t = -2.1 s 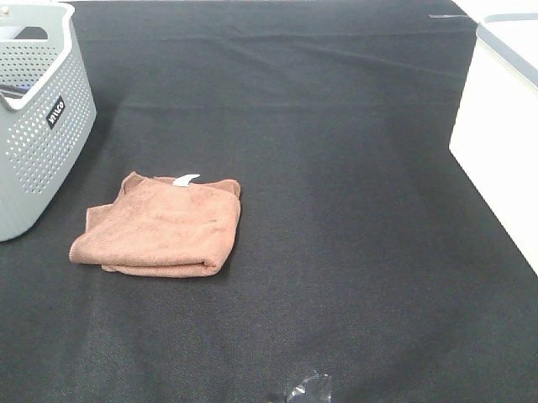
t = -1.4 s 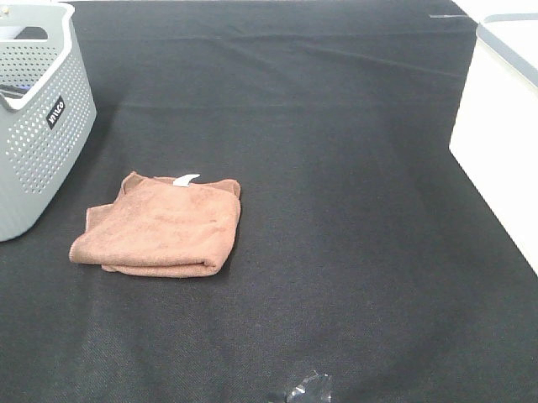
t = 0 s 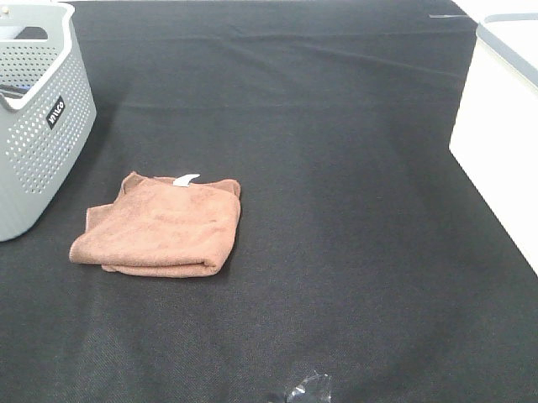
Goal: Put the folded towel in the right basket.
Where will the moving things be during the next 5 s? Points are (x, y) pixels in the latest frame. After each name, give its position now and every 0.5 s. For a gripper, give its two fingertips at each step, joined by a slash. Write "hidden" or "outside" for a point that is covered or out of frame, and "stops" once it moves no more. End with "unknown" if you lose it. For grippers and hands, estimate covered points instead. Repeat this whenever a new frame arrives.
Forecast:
folded salmon towel: (161, 226) (161, 226) (161, 226) (161, 226) (161, 226) (161, 226) (161, 226) (161, 226) (153, 228) (124, 239) (163, 171)
black robot gripper: outside outside outside outside outside outside (224, 177)/(280, 206) (216, 188)/(268, 221) (153, 193)/(200, 225) (131, 226)/(150, 236) (167, 154)/(179, 161)

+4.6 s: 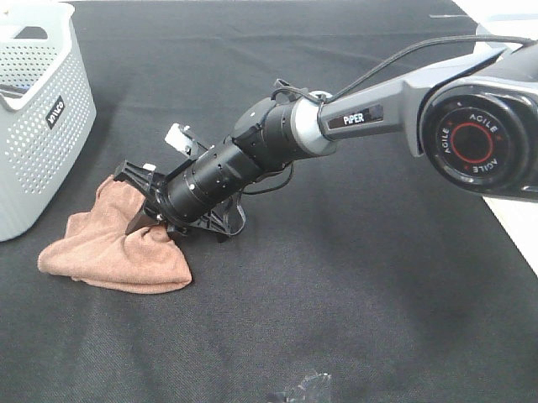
folded salmon towel: (118, 241) (174, 154) (304, 49) hidden hidden (535, 29) hidden hidden hidden hidden hidden
black robot gripper: (127, 233)/(140, 238) (177, 134)/(189, 141) outside outside outside outside outside outside outside outside outside

